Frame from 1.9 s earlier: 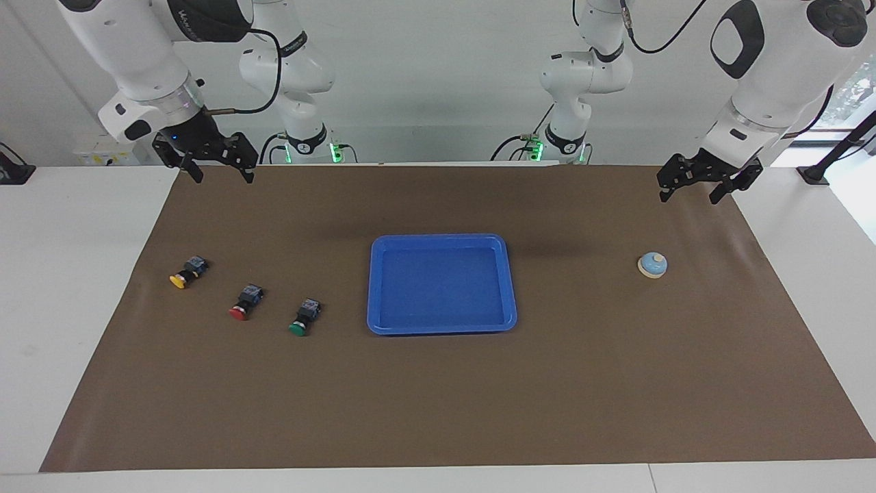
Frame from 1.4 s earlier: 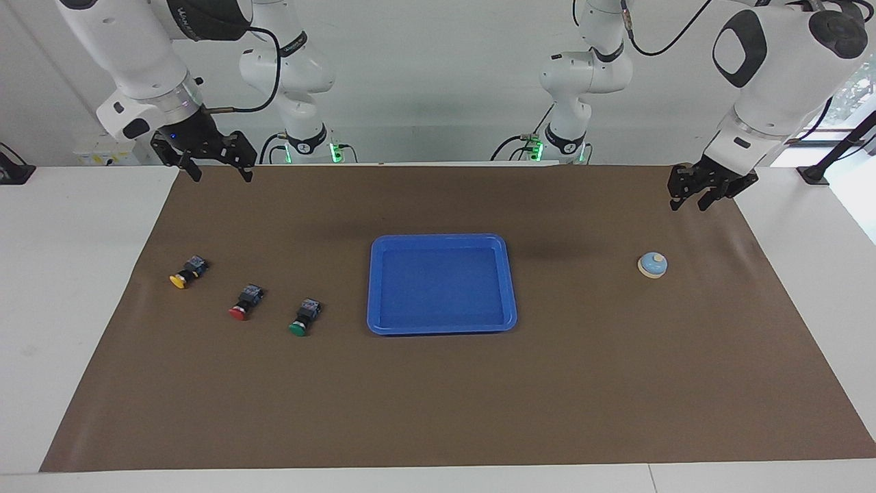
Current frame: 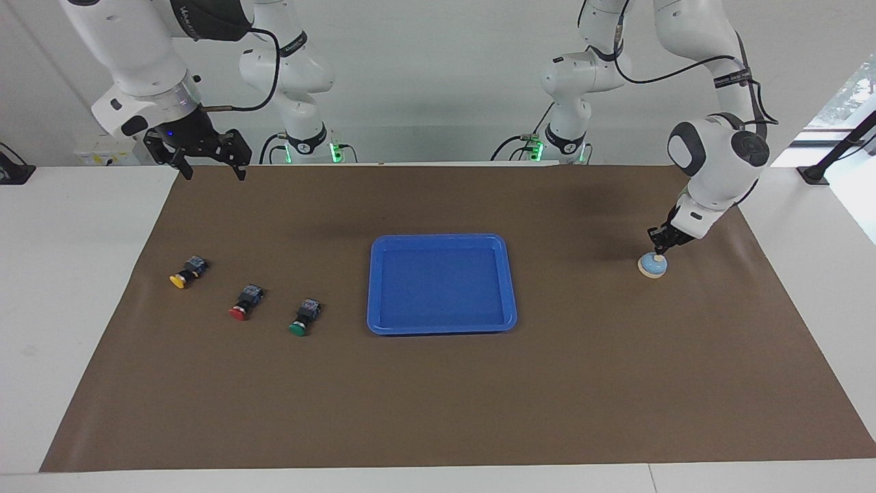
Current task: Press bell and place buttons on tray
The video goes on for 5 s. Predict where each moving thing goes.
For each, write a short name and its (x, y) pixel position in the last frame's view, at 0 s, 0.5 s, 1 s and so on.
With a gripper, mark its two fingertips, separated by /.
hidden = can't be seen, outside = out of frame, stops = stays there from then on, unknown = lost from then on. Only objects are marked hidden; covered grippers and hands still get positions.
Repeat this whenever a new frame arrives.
left gripper: (189, 179)/(242, 179) (189, 179)/(242, 179) (189, 179)/(242, 179) (189, 179)/(242, 179) (189, 179)/(242, 179) (189, 179)/(242, 179) (189, 179)/(242, 179) (189, 179)/(242, 179) (190, 179)/(244, 179) (210, 189)/(262, 190) (256, 241)/(300, 247)
right gripper: (657, 253)/(661, 253) (657, 255)/(661, 256) (659, 226)/(680, 226) (664, 191)/(708, 192) stops

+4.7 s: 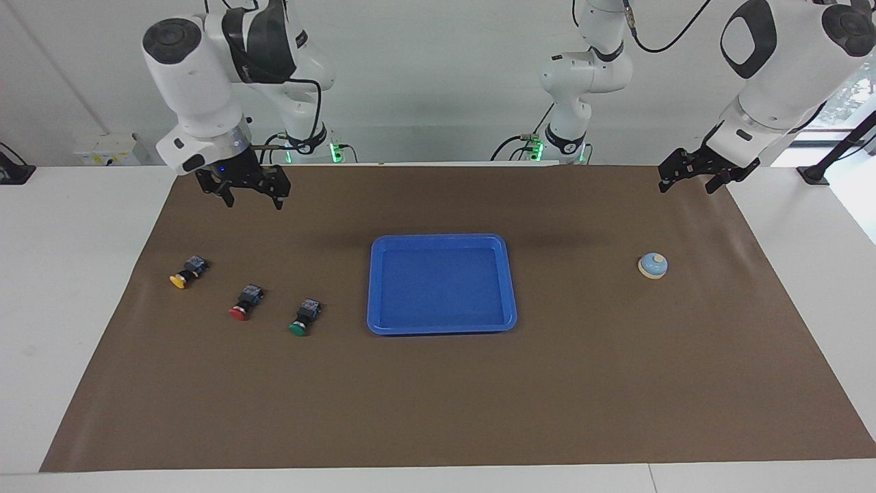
green push button: (305, 318) (305, 318) (305, 318) (305, 318) (305, 318) (310, 317) (346, 291) (400, 278) stops
left gripper: (230, 205)/(281, 208) (271, 262)/(311, 270) (276, 283)/(314, 291) (287, 309)/(324, 317) (296, 317)/(322, 324) (304, 314)/(320, 317) (339, 288)/(354, 291) (393, 276)/(408, 277) (393, 281)/(409, 283) (351, 270)/(389, 280) (254, 265)/(296, 276)

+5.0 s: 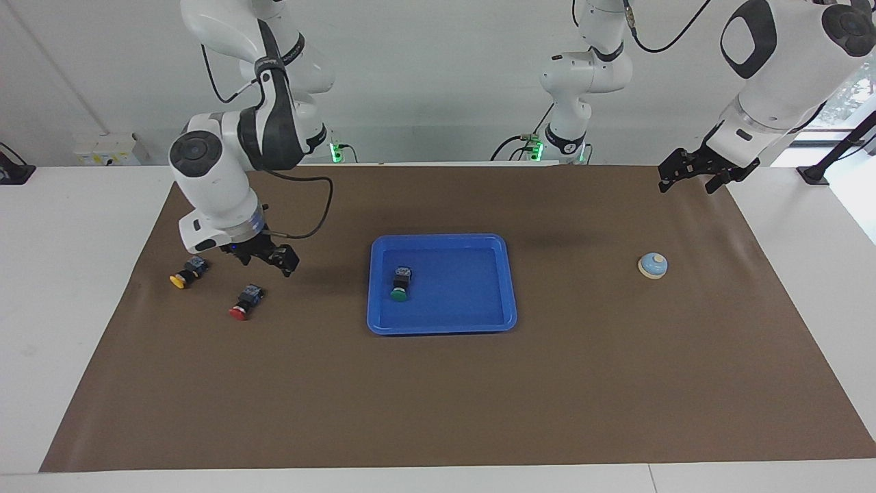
red push button: (246, 303) (246, 303) (246, 303) (248, 299) (276, 289) (362, 273) (426, 273) (433, 286) (438, 281) stops
left gripper: (246, 264)/(287, 275) (233, 278)/(269, 290) (236, 292)/(265, 302) (243, 294)/(262, 301) (271, 285)/(286, 289) (356, 269)/(372, 271) (418, 270)/(434, 271) (421, 280)/(442, 282) (417, 270)/(448, 274) (347, 250)/(390, 259) (223, 258)/(263, 267)

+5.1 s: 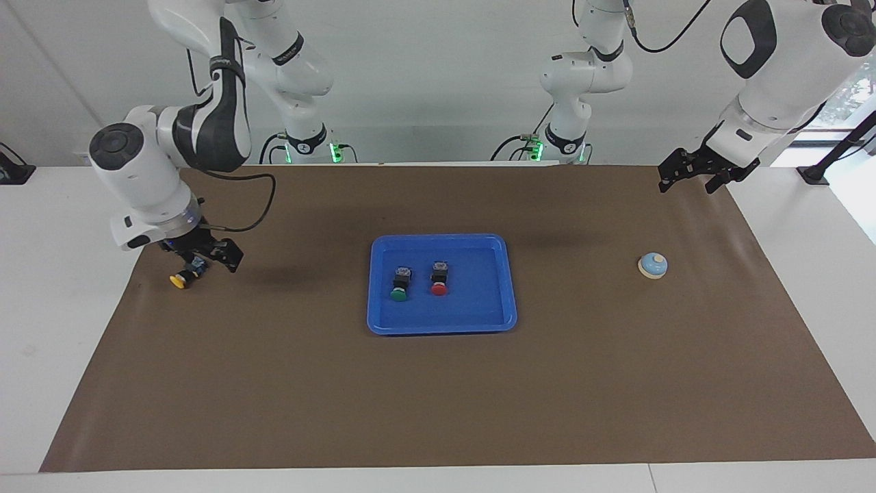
yellow push button: (189, 273) (189, 273) (189, 273) (189, 273) (199, 267) (289, 251) (407, 240) (459, 254) (472, 268) stops
left gripper: (193, 262)/(233, 271) (176, 267)/(206, 279) (184, 266)/(201, 278) (185, 268)/(199, 277) (195, 263)/(209, 270) (284, 247)/(298, 253) (402, 235)/(417, 240) (453, 250)/(469, 254) (465, 264)/(482, 267) (442, 262)/(467, 267) (393, 257)/(434, 266)

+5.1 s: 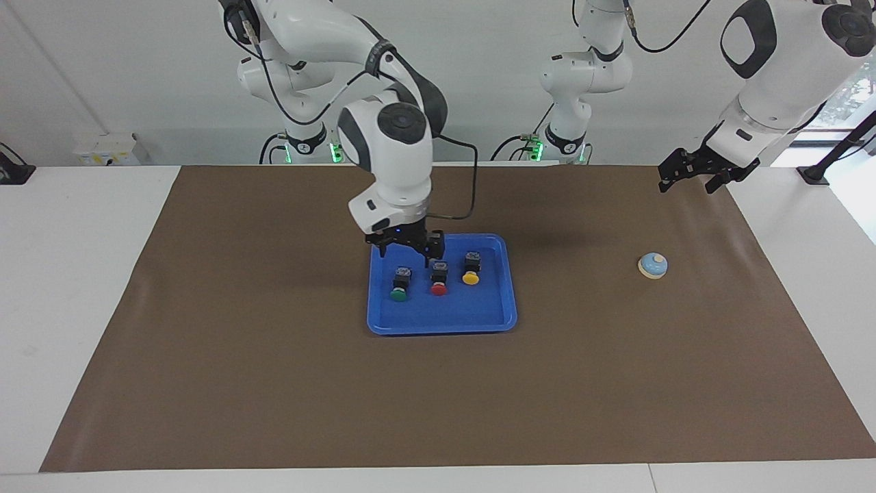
left gripper: (382, 256)/(427, 266) (251, 236)/(303, 242) (196, 182)/(249, 183) (179, 170)/(232, 172) (185, 188)/(237, 188) stops
right gripper: (662, 192)/(709, 193) (662, 192)/(709, 193) (662, 192)/(709, 193) (662, 192)/(709, 193) (662, 192)/(709, 193) (662, 192)/(709, 193) (662, 192)/(709, 193) (662, 192)/(709, 193) (663, 194)/(707, 195) (667, 211)/(688, 211) (659, 243)/(664, 244)

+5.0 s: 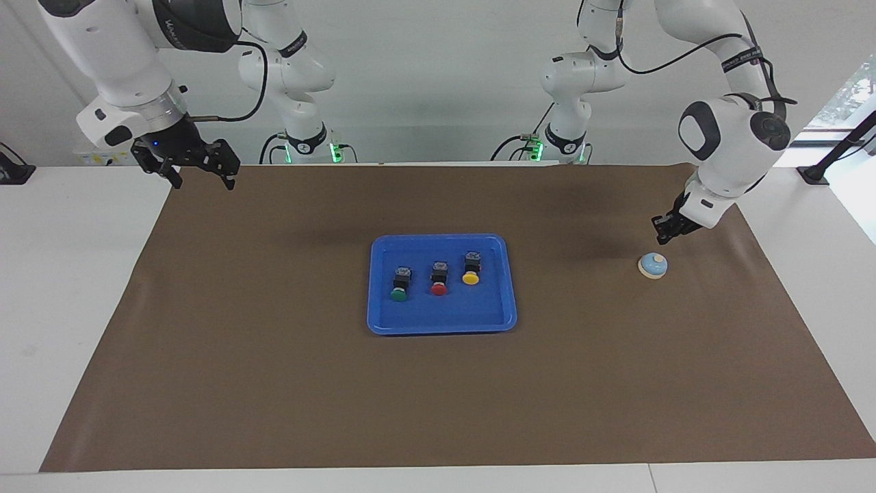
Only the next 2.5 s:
right gripper: (660, 242)/(664, 244) (654, 255)/(658, 256) (656, 254)/(664, 254) (651, 201)/(691, 201) (652, 197)/(698, 198) (654, 203)/(701, 204)

